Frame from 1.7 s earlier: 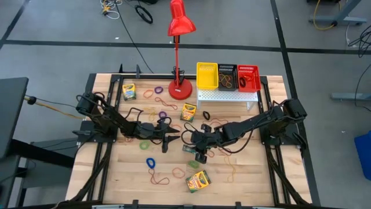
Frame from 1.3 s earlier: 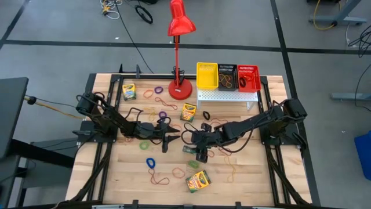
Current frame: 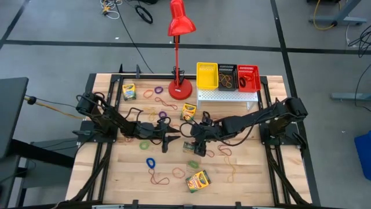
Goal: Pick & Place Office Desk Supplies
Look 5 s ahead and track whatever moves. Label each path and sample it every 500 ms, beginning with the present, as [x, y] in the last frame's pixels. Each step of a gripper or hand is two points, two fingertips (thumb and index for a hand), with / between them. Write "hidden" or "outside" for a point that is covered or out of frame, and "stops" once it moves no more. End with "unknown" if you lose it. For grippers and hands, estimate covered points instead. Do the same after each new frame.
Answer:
yellow and green crayon box: [189, 147] [189, 148] [190, 148] [192, 136] [199, 89] [205, 66] stops
human hand: outside outside outside outside outside [245, 203]/[239, 192] [244, 202]/[239, 190] [243, 199]/[236, 187] [241, 198]/[233, 184] [237, 203]/[233, 192] outside
robot's right gripper: [192, 143]/[195, 133] [189, 153]/[191, 139] [189, 152]/[190, 144] [190, 148]/[190, 144] [199, 82]/[200, 77] [206, 67]/[206, 64] [207, 69]/[207, 65] [207, 69]/[207, 65] [205, 69]/[205, 62] [202, 65]/[203, 57] [202, 82]/[202, 81]

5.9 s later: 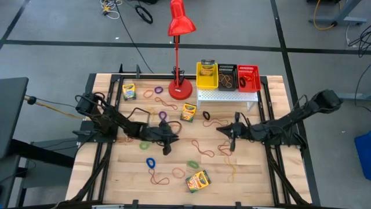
orange rubber band: [176, 129] [176, 129] hidden hidden [182, 139] [183, 140] [183, 140] [197, 129] [211, 111] [224, 76] [224, 74]
robot's left gripper: [178, 137]/[179, 139] [178, 131]/[179, 137] [175, 133]/[175, 135] [184, 148]/[184, 148] [181, 142]/[181, 142] [181, 141]/[181, 142] [181, 141]/[181, 142] [182, 137]/[181, 142] [174, 127]/[174, 132] stops
robot's right gripper: [216, 129]/[216, 129] [221, 135]/[221, 134] [221, 136]/[221, 135] [221, 136]/[221, 134] [212, 137]/[213, 132] [192, 145]/[194, 136] [181, 141]/[182, 137] [188, 134]/[188, 133] [212, 101]/[212, 101] [228, 69]/[228, 69] [228, 68]/[231, 66]

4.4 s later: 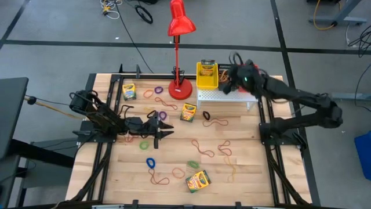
robot's left gripper: [174, 127]/[174, 132] [174, 128]/[174, 132] [174, 127]/[174, 131] [174, 127]/[174, 131] [174, 128]/[174, 132] [174, 129]/[174, 133] [174, 134]/[174, 135] [174, 143]/[174, 144] [167, 140]/[168, 143] [149, 146]/[152, 151] [144, 145]/[147, 149]
robot's right gripper: [226, 71]/[226, 71] [227, 69]/[229, 67] [228, 72]/[232, 68] [230, 72]/[234, 70] [229, 76]/[236, 72] [223, 83]/[224, 80] [221, 118]/[221, 117] [222, 127]/[222, 127] stops

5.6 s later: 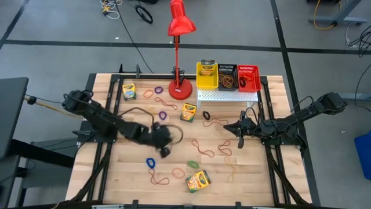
green hair tie: hidden [199, 132] [201, 135] [201, 137] [201, 136] [201, 136] hidden hidden [206, 118] hidden hidden
robot's left gripper: [172, 139]/[173, 139] [197, 132]/[197, 133] [202, 138]/[202, 139] [197, 142]/[196, 147] [178, 127]/[178, 130] stops
robot's right gripper: [223, 127]/[224, 127] [224, 126]/[224, 126] [224, 126]/[224, 126] [223, 127]/[223, 127] [213, 131]/[213, 131] [204, 139]/[205, 135] [201, 140]/[201, 137] [201, 139]/[201, 138] [219, 114]/[219, 113] [244, 78]/[245, 77] [248, 79]/[249, 79]

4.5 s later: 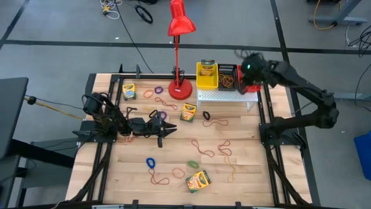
red rubber band: [224, 148] [224, 148] [224, 148] [224, 148] [224, 148] [224, 148] [224, 148] hidden hidden hidden [234, 71]
robot's right gripper: [244, 78]/[245, 77] [248, 79]/[249, 79] [248, 76]/[252, 74] [235, 93]/[235, 92] [221, 124]/[221, 124] [229, 143]/[229, 143] [223, 149]/[223, 144] [222, 146]/[221, 145] [219, 136]/[219, 136] [232, 78]/[232, 78] [236, 59]/[236, 59]

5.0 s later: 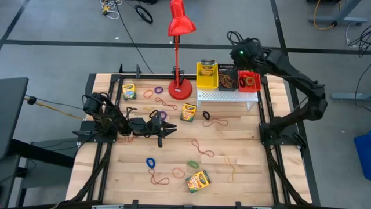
red rubber band: [234, 71] [227, 78] stops
yellow and green crayon box: [188, 112] [188, 112] [188, 112] [188, 112] [188, 112] [188, 112] [188, 112] [188, 114] [188, 124] [187, 131] [187, 131]
robot's left gripper: [177, 126]/[177, 129] [177, 126]/[177, 129] [177, 126]/[177, 129] [177, 126]/[177, 129] [177, 126]/[177, 129] [183, 134]/[183, 136] [187, 119]/[190, 123] [186, 111]/[187, 112] [187, 127]/[187, 128] [186, 128]/[186, 129] [182, 114]/[183, 118]
robot's right gripper: [236, 59]/[236, 59] [231, 68]/[232, 68] [227, 75]/[232, 71] [226, 87]/[228, 84] [216, 123]/[216, 122] [215, 138]/[215, 138] [211, 142]/[211, 141] stops

